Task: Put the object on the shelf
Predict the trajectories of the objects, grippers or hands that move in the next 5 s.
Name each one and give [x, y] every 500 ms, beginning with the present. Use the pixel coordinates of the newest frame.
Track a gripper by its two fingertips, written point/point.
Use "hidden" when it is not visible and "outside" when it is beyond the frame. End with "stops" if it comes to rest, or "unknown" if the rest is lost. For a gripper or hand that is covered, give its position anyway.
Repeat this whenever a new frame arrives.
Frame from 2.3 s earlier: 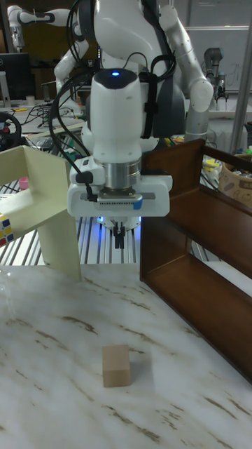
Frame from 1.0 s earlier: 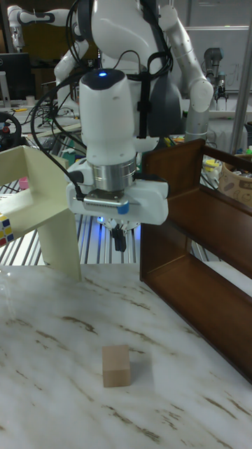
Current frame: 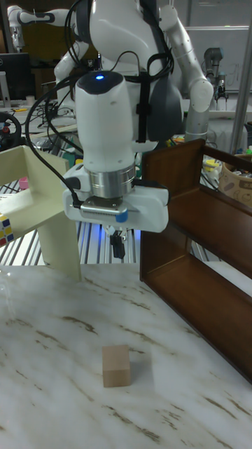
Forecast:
robot gripper: [117, 256]/[121, 258] [116, 258]/[121, 259] [115, 259]/[120, 260] [114, 261]/[119, 263] [114, 263]/[118, 265] [111, 271]/[115, 272] [104, 285]/[109, 287] [98, 300]/[103, 302] [112, 316]/[117, 317] [112, 329]/[118, 330] [113, 341]/[118, 343]

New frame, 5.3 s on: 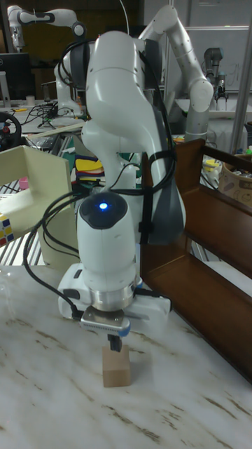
robot gripper: [113, 349]/[119, 351] [113, 352]/[118, 354] [113, 355]/[118, 357] [109, 356]/[122, 359] [99, 354]/[132, 361] [97, 355]/[136, 363] [95, 356]/[138, 364] [97, 357]/[137, 365] [98, 359]/[136, 365] [99, 360]/[136, 366] [100, 361]/[135, 367]

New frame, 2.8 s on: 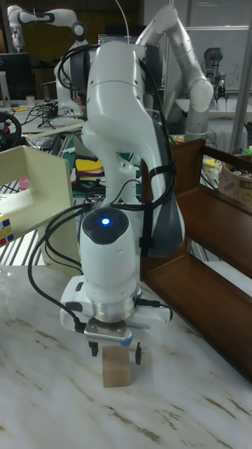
wooden cube: [116, 366] [116, 366] [117, 366] [117, 366] [117, 366] [117, 366] [118, 366] [118, 359] [122, 342] [129, 323] [134, 308]
robot gripper: [95, 355]/[138, 363] [96, 357]/[137, 364] [97, 358]/[136, 365] [99, 359]/[136, 366] [100, 361]/[135, 367] [101, 362]/[134, 368] [102, 364]/[134, 369] [103, 356]/[134, 361] [107, 338]/[138, 345] [113, 317]/[144, 326] [119, 300]/[150, 312]

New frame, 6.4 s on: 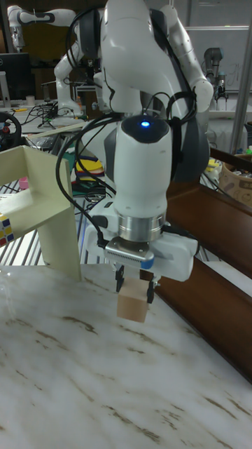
wooden cube: [133, 299] [133, 300] [135, 297] [144, 280] [157, 260] [169, 240] [177, 229] [178, 229] [180, 228] [183, 227] [190, 221]
robot gripper: [118, 291]/[150, 302] [118, 292]/[150, 302] [120, 288]/[152, 299] [129, 270]/[160, 282] [142, 250]/[173, 262] [156, 230]/[186, 242] [164, 218]/[193, 231] [165, 218]/[194, 231] [167, 217]/[197, 229] [169, 216]/[200, 227] [176, 212]/[207, 222]

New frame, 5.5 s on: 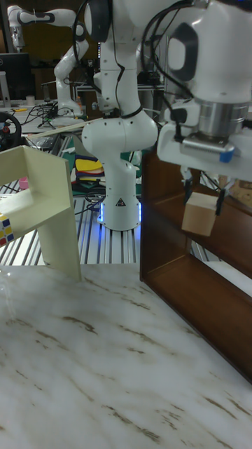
wooden cube: [200, 214] [212, 213] [222, 212] [223, 215] [224, 217] [225, 218] stops
robot gripper: [186, 204]/[218, 214] [199, 202]/[230, 213] [209, 201]/[239, 213] [210, 203]/[239, 217] [209, 205]/[241, 220] [209, 206]/[243, 223] [207, 206]/[244, 223] [203, 196]/[242, 212] [199, 186]/[241, 201] [192, 180]/[236, 193] [171, 185]/[218, 194]

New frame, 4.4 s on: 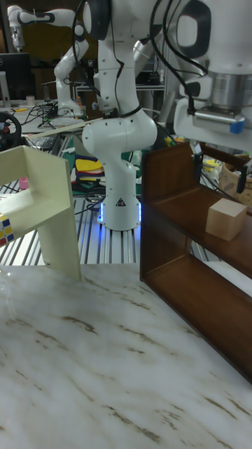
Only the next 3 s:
robot gripper: [196, 179]/[240, 192] [175, 184]/[221, 194] [154, 189]/[203, 196] [137, 200]/[185, 203] [132, 208]/[180, 208] [130, 212]/[179, 210] [131, 213]/[180, 210]

